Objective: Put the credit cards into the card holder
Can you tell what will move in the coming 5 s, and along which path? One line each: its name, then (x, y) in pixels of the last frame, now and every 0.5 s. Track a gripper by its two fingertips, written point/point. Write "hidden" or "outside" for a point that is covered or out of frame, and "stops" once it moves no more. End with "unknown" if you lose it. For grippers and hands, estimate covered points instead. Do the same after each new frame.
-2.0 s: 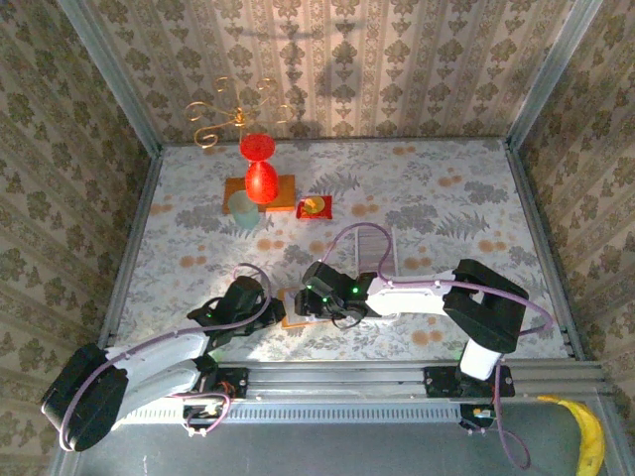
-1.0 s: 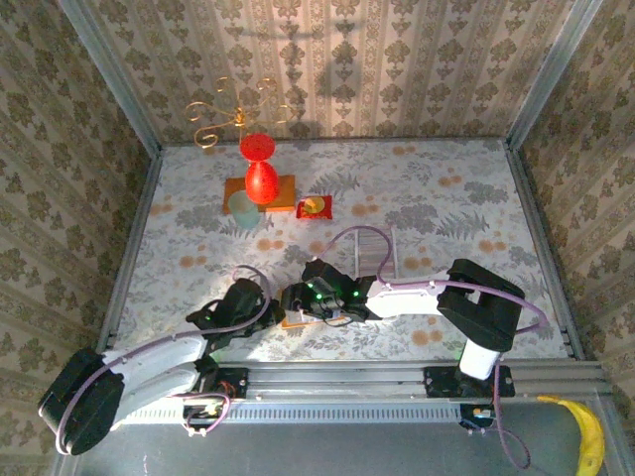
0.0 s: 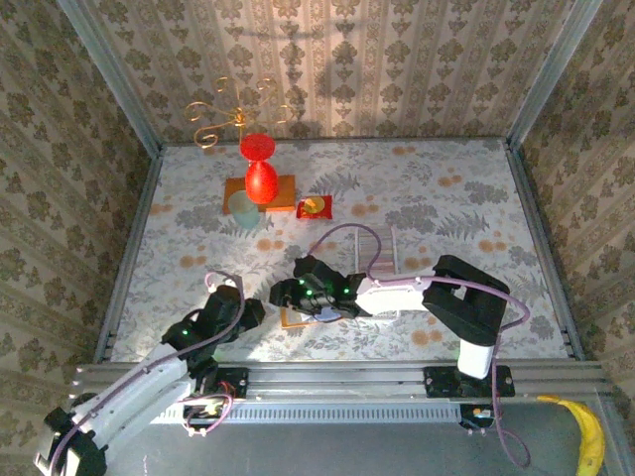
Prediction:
white credit card: hidden hidden hidden hidden hidden hidden hidden hidden hidden (351, 282) (336, 290)
robot's left gripper: (257, 307)/(261, 306) (243, 309)/(250, 305) (256, 303)/(263, 300) (291, 300)/(295, 300) (293, 297)/(297, 297) (292, 299)/(296, 298) (292, 300)/(294, 299) (293, 301)/(295, 301) (294, 303)/(295, 303) (290, 305)/(293, 304) (282, 307)/(291, 306)
robot's right gripper: (273, 299)/(289, 303) (247, 292)/(263, 295) (300, 263)/(317, 252) (365, 290)/(371, 262) (372, 296)/(373, 264) (374, 296)/(372, 267) (374, 293)/(372, 276) (374, 291)/(373, 281) (374, 290)/(374, 290) (367, 288)/(367, 288) (338, 281)/(338, 281)

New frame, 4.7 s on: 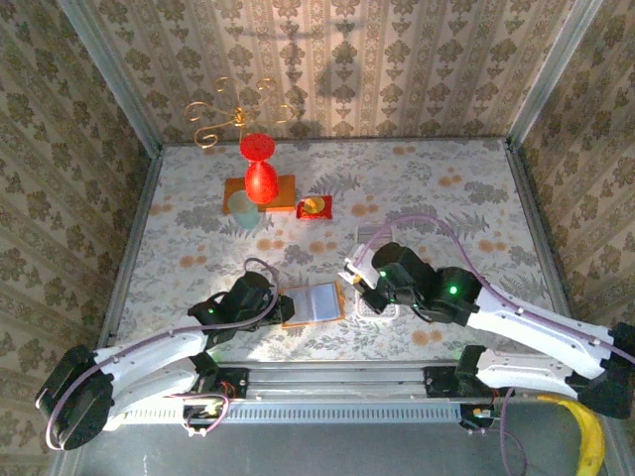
white credit card: (351, 282) (326, 296) (315, 301) (314, 304) (315, 304) (315, 304) stops
robot's right gripper: (357, 280)/(357, 280) (327, 287)/(327, 287) (318, 292)/(318, 292) (318, 294)/(318, 294) (319, 295)/(319, 295) (319, 296)/(319, 296) (319, 295)/(319, 295) (319, 295)/(319, 295) (317, 296)/(317, 296) (316, 298)/(316, 298) (314, 300)/(325, 304)

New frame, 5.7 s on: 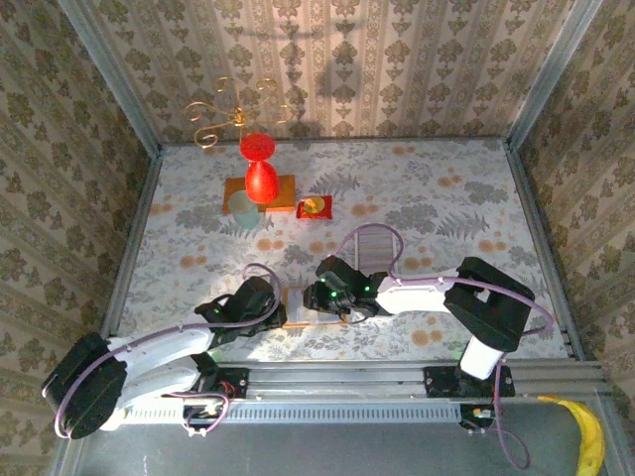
robot's right gripper: (308, 302)/(318, 303) (308, 305)/(314, 306) (302, 304)/(312, 305) (315, 306)/(330, 307) (322, 313)/(339, 312) (311, 310)/(328, 310) (302, 308)/(317, 309) (295, 303)/(307, 306) (292, 304)/(304, 306) (289, 302)/(300, 305) (281, 300)/(292, 303)

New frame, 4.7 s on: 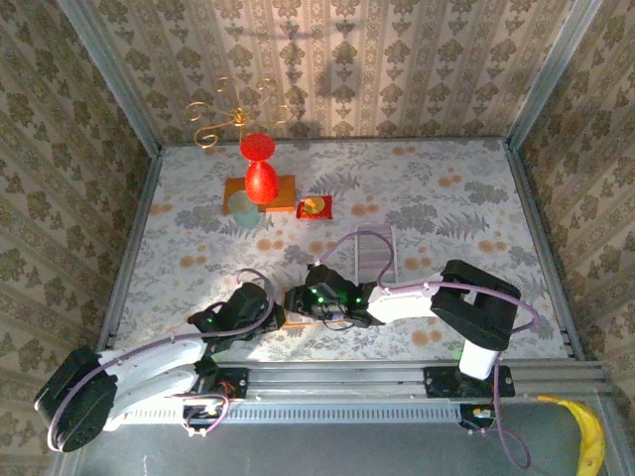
robot's left gripper: (281, 313)/(283, 312) (275, 311)/(277, 311) (262, 312)/(265, 311) (269, 300)/(277, 299) (277, 296)/(286, 295) (275, 297)/(284, 296) (274, 300)/(282, 299) (274, 301)/(282, 300) (274, 302)/(281, 302) (271, 303)/(278, 302) (274, 299)/(284, 298)
robot's right gripper: (287, 303)/(298, 306) (274, 296)/(285, 299) (263, 283)/(275, 285) (328, 263)/(342, 239) (378, 290)/(375, 261) (372, 292)/(368, 266) (373, 294)/(368, 274) (374, 289)/(371, 280) (374, 286)/(373, 280) (377, 295)/(377, 295) (358, 272)/(358, 272)

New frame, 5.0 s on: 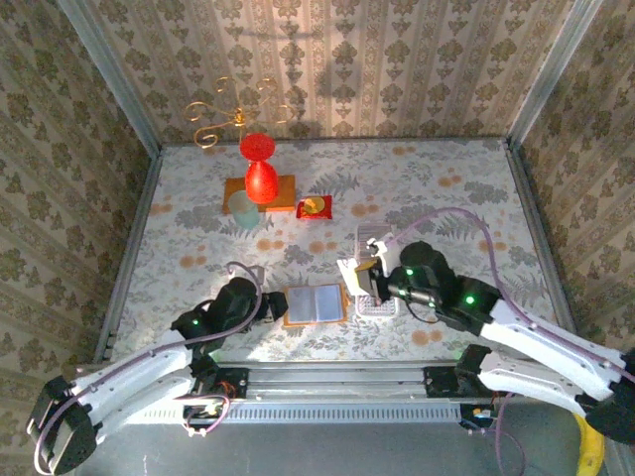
white credit card: (351, 277) (329, 300) (320, 302) (316, 303) (315, 303) (317, 302) (317, 303) (315, 304) stops
robot's left gripper: (275, 299)/(285, 298) (286, 303)/(294, 301) (287, 303)/(293, 302) (285, 307)/(289, 306) stops
robot's right gripper: (356, 271)/(356, 271) (332, 291)/(332, 291) (324, 293)/(324, 293) (322, 295)/(322, 295) (318, 295)/(318, 295) (323, 293)/(323, 293) (323, 294)/(323, 294) (320, 295)/(320, 295) stops

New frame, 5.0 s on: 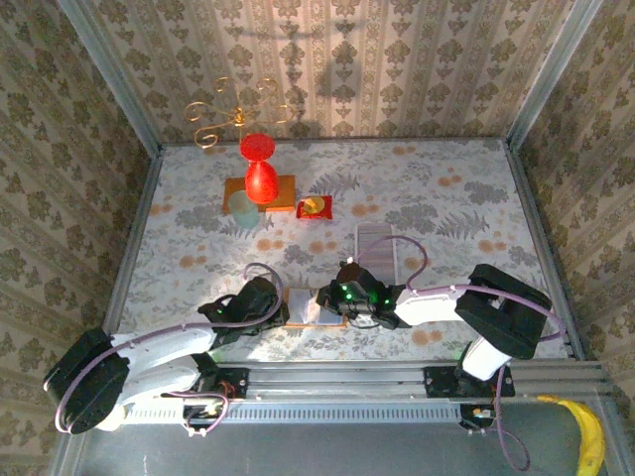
robot's right gripper: (318, 300)/(318, 300) (314, 299)/(321, 303) (316, 300)/(327, 303) (306, 302)/(316, 304) (316, 304)/(329, 305) (318, 305)/(318, 305) (314, 307)/(314, 307) (321, 303)/(321, 303) (316, 307)/(316, 307) (313, 306)/(314, 306) (322, 307)/(332, 306)

